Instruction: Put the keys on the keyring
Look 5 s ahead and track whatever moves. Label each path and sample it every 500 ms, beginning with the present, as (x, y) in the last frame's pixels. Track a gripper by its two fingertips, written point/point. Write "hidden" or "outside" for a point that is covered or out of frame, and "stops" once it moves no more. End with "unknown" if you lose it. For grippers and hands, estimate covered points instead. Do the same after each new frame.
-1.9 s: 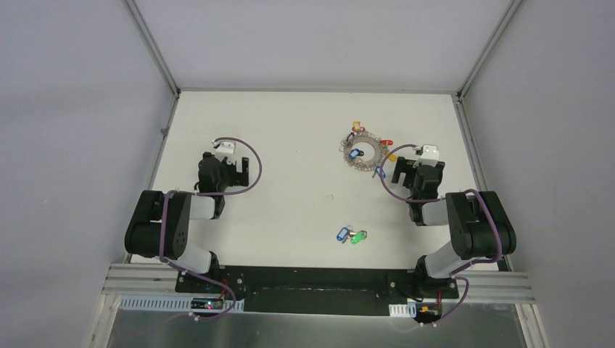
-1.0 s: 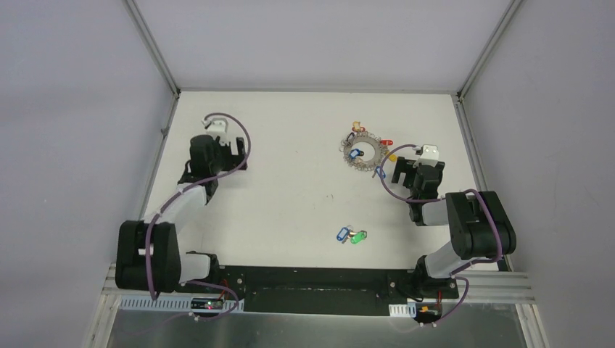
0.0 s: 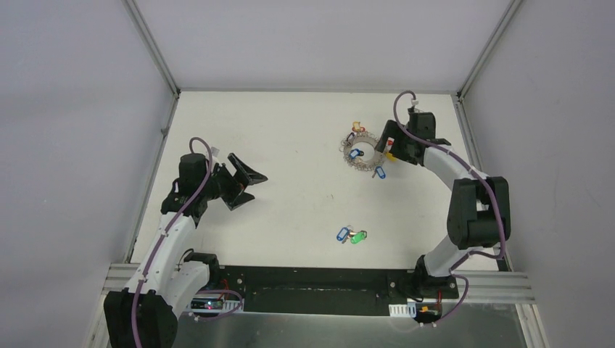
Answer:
large metal keyring with tagged keys: (365, 151) (365, 151) (361, 158) (337, 181) (318, 200) (317, 200) (316, 199) (315, 199) (315, 199) (312, 197) (308, 196)
robot's left gripper: (254, 193)/(266, 176) (258, 204)/(268, 186) (260, 210)/(269, 191) (260, 211)/(270, 192) (268, 218)/(280, 201) (291, 212)/(299, 206) (307, 218)/(308, 218) (292, 225)/(307, 220) (275, 207)/(290, 202) (292, 203)/(300, 200) (284, 223)/(295, 219)
robot's right gripper: (376, 148)/(398, 156) (347, 145)/(368, 148) (339, 157)/(359, 159) (302, 193)/(320, 192) (317, 185)/(337, 185) (333, 192)/(349, 198) (318, 183)/(330, 187) (319, 180)/(339, 180) (331, 198)/(351, 203) (318, 190)/(334, 196) (318, 186)/(337, 188)

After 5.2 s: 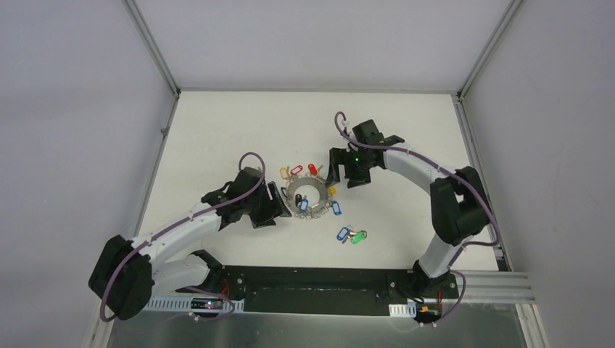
robot's left gripper: (275, 221)/(290, 215) (277, 221)/(294, 212) (284, 217)/(299, 208) (285, 212)/(300, 204) (284, 213)/(299, 204) (283, 214)/(298, 205) (276, 222)/(292, 212) stops
robot's right gripper: (327, 186)/(347, 186) (334, 197)/(352, 199) (327, 205)/(338, 206) (322, 207)/(327, 208) (318, 207)/(323, 207) (311, 207)/(316, 208) (312, 209)/(319, 209) (305, 208)/(312, 207) (313, 208)/(322, 206) (316, 208)/(325, 206) (309, 213)/(316, 211)

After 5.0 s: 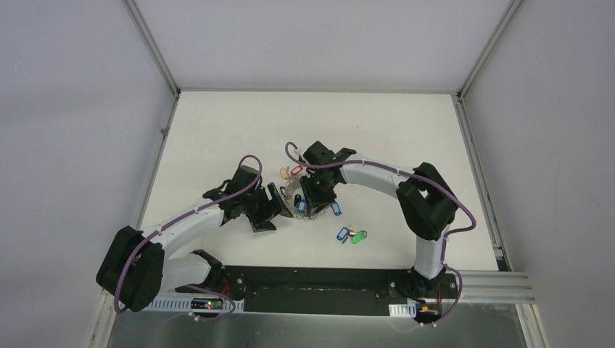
large metal keyring with tagged keys: (307, 196) (307, 196) (307, 195) (307, 193) (310, 198) (313, 205) (314, 208) (313, 215) (315, 225) (308, 225) (301, 224)
robot's left gripper: (276, 226)/(292, 216) (276, 226)/(292, 216) (276, 226)/(292, 216) (275, 213)/(291, 205) (270, 188)/(286, 188) (281, 168)/(292, 182) (292, 166)/(298, 184) (287, 175)/(294, 192) (287, 185)/(292, 199) (289, 191)/(292, 201) (295, 197)/(297, 203)
robot's right gripper: (309, 213)/(316, 211) (309, 217)/(312, 216) (313, 216)/(313, 216) (312, 206)/(312, 206) (315, 197)/(315, 197) (317, 190)/(317, 190) (317, 195)/(317, 195) (310, 209)/(310, 209) (306, 223)/(306, 223) (301, 205)/(301, 205) (303, 208)/(303, 208)

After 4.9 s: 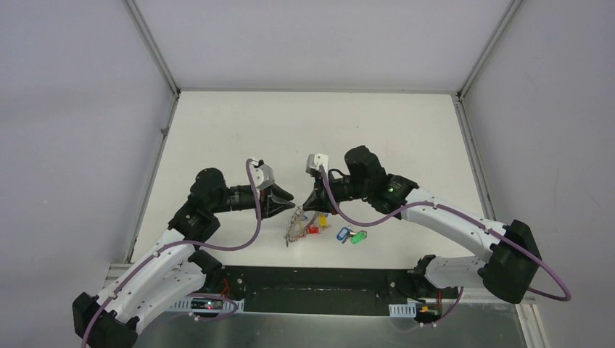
robot's left gripper: (294, 196)/(296, 202) (297, 196)/(298, 201) (298, 203)/(300, 206) (303, 209)/(304, 213) (295, 203)/(297, 210) (298, 198)/(301, 209) (298, 194)/(301, 203) (297, 203)/(300, 211) (300, 208)/(302, 216) (298, 202)/(301, 211) (295, 191)/(305, 198)

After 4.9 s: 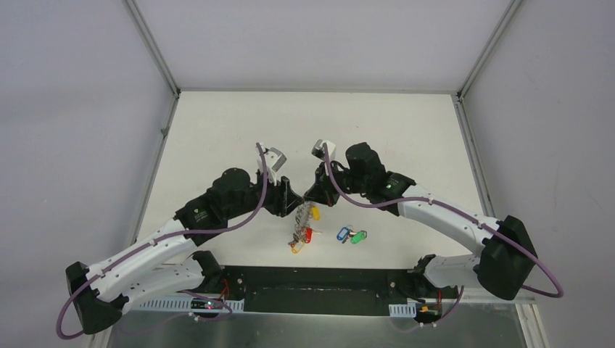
large metal keyring with tagged keys: (303, 222) (303, 217) (304, 214) (304, 214) (304, 214) (308, 208) (306, 211) (310, 216) (314, 222) (314, 227) (315, 227)
robot's left gripper: (294, 190)/(303, 198) (284, 189)/(304, 194) (276, 187)/(302, 191) (290, 191)/(313, 198) (292, 194)/(309, 199) (283, 196)/(297, 198) (282, 195)/(297, 197) (295, 194)/(308, 207) (306, 201)/(309, 214) (314, 208)/(315, 217) (318, 208)/(318, 213)
robot's right gripper: (304, 197)/(304, 197) (306, 191)/(306, 191) (306, 191)/(306, 191) (307, 190)/(307, 190) (308, 189)/(308, 189) (308, 190)/(308, 190) (308, 192)/(308, 192) (313, 197)/(313, 197) (317, 208)/(317, 208) (317, 213)/(317, 213) (317, 213)/(317, 213)

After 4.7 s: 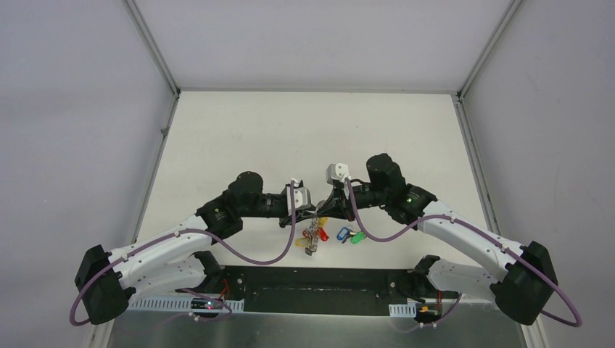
large metal keyring with tagged keys: (314, 228) (316, 227) (314, 226) (311, 220) (308, 215) stops
robot's left gripper: (317, 208)/(317, 213) (318, 208)/(319, 213) (317, 208)/(317, 209) (309, 201)/(309, 201) (308, 199)/(308, 199) stops
robot's right gripper: (317, 213)/(317, 213) (317, 214)/(317, 214) (316, 213)/(316, 207) (316, 207)/(319, 193) (313, 204)/(313, 203) (312, 211)/(312, 211) (313, 228)/(311, 218) (316, 226)/(315, 211) (326, 204)/(333, 194) (328, 208)/(331, 196) (310, 222)/(310, 210)

